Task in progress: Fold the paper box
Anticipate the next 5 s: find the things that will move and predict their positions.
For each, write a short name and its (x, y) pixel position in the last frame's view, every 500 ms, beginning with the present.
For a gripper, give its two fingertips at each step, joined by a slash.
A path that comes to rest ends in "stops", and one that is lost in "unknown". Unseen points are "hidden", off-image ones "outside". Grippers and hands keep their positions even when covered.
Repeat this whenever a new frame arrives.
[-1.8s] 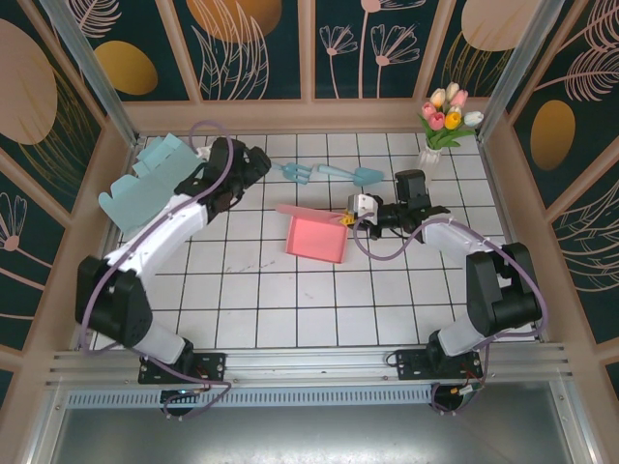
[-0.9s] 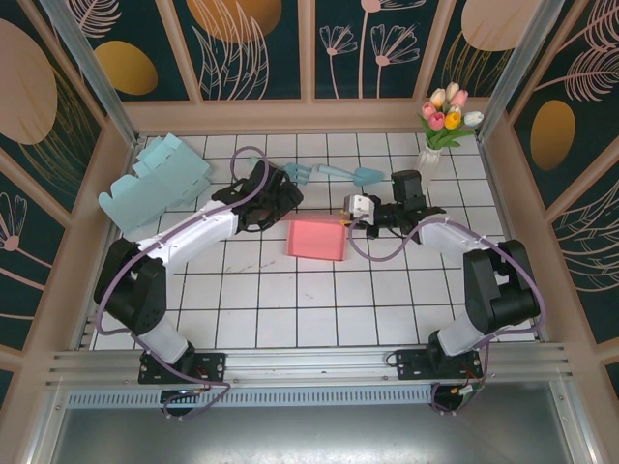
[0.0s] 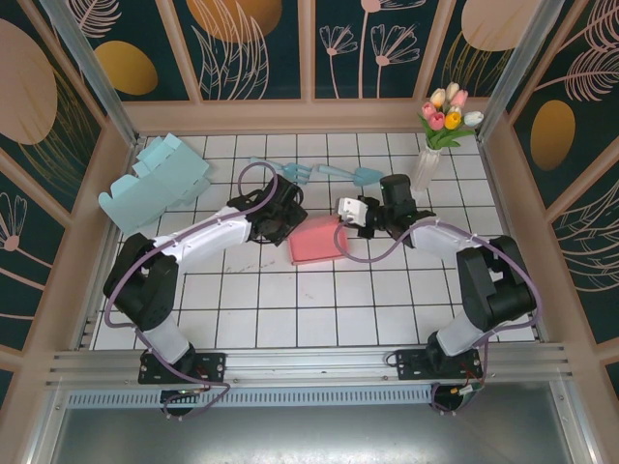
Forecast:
robot's left gripper: (285, 232)/(300, 217) (287, 238)/(299, 225) (283, 244)/(294, 234) (279, 242)/(290, 232) (276, 245)/(285, 237) (274, 247)/(283, 239) (266, 244)/(276, 237) (264, 239)/(275, 233) (269, 229)/(284, 224) (260, 240)/(287, 227) (277, 233)/(306, 224)
robot's right gripper: (338, 217)/(338, 217) (338, 224)/(338, 224) (336, 248)/(336, 231) (351, 246)/(352, 220) (343, 204)/(363, 192) (337, 243)/(357, 242) (338, 247)/(355, 248) (334, 238)/(351, 238) (330, 242)/(347, 242) (334, 245)/(350, 246) (336, 245)/(351, 245)

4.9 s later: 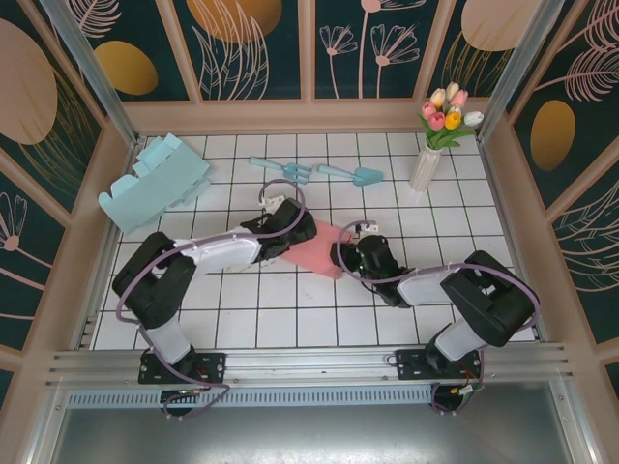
pink paper box: (316, 246) (318, 247) (318, 247) (318, 248) (319, 248) (318, 247) (316, 245) (314, 243) (312, 240) (308, 236) (306, 237)
robot's left gripper: (276, 233)/(305, 224) (276, 246)/(303, 233) (273, 247)/(302, 232) (279, 254)/(305, 239) (285, 258)/(307, 242) (289, 267)/(311, 247) (291, 275)/(312, 253) (286, 267)/(309, 246) (279, 257)/(300, 236) (268, 245)/(293, 227) (266, 253)/(290, 234)
robot's right gripper: (336, 245)/(351, 245) (337, 245)/(352, 245) (337, 245)/(352, 245) (337, 245)/(352, 245) (337, 245)/(352, 245) (338, 242)/(352, 243) (338, 242)/(352, 244) (339, 247)/(355, 248) (333, 234)/(354, 233) (330, 223)/(344, 224) (328, 223)/(342, 224)

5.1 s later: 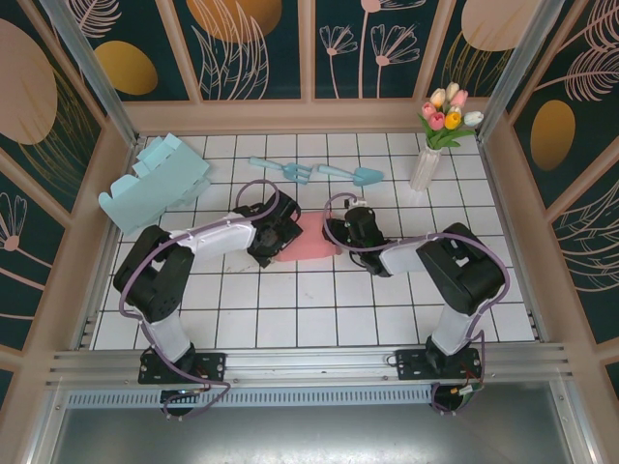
pink paper box: (306, 237) (311, 241) (315, 242) stops
robot's left gripper: (270, 256)/(292, 235) (284, 265)/(302, 241) (291, 267)/(308, 243) (298, 265)/(314, 241) (297, 264)/(313, 241) stops
robot's right gripper: (328, 223)/(342, 224) (328, 224)/(340, 226) (328, 225)/(339, 227) (332, 229)/(344, 231) (333, 236)/(348, 237) (339, 240)/(356, 239) (341, 249)/(355, 248) (339, 252)/(353, 251) (343, 252)/(354, 252) stops

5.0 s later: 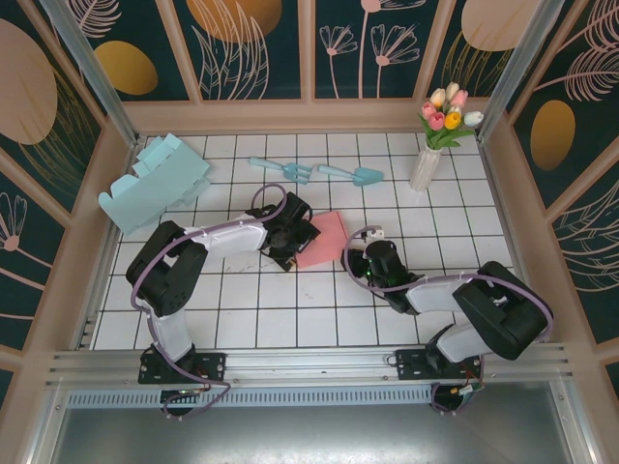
pink paper box: (318, 240) (318, 239) (318, 239) (317, 237) (315, 235) (313, 234) (312, 233) (311, 231) stops
robot's left gripper: (293, 261)/(312, 239) (293, 261)/(312, 239) (292, 261)/(312, 239) (291, 259)/(310, 238) (288, 257)/(307, 236) (288, 257)/(307, 236) (288, 257)/(307, 236) (283, 252)/(304, 232) (277, 248)/(300, 230) (268, 252)/(292, 233) (269, 237)/(291, 212)
robot's right gripper: (346, 251)/(354, 251) (346, 250)/(355, 250) (346, 250)/(354, 249) (342, 248)/(351, 247) (338, 248)/(352, 247) (342, 244)/(358, 243) (337, 239)/(354, 238) (328, 216)/(346, 214) (326, 219)/(341, 218) stops

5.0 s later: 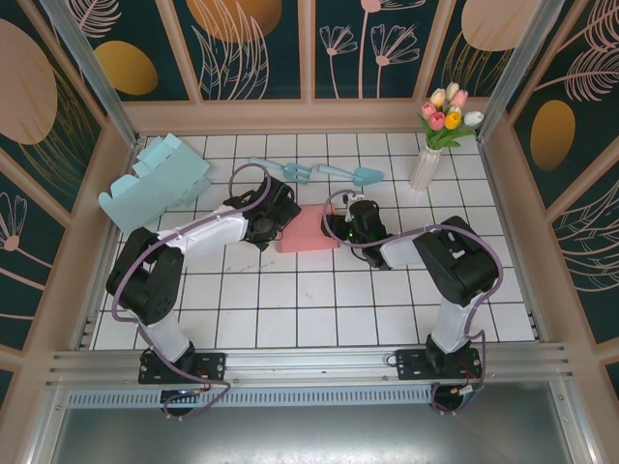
robot's left gripper: (268, 237)/(291, 213) (274, 248)/(293, 221) (281, 253)/(298, 226) (273, 250)/(292, 224) (272, 238)/(294, 214) (269, 238)/(290, 215) (271, 241)/(292, 218) (279, 247)/(300, 224) stops
robot's right gripper: (325, 219)/(341, 219) (325, 218)/(340, 218) (325, 218)/(340, 218) (325, 218)/(340, 218) (325, 218)/(340, 218) (325, 218)/(340, 218) (325, 218)/(340, 218) (325, 218)/(339, 219) (325, 218)/(340, 218) (326, 218)/(341, 219) (329, 232)/(345, 232)

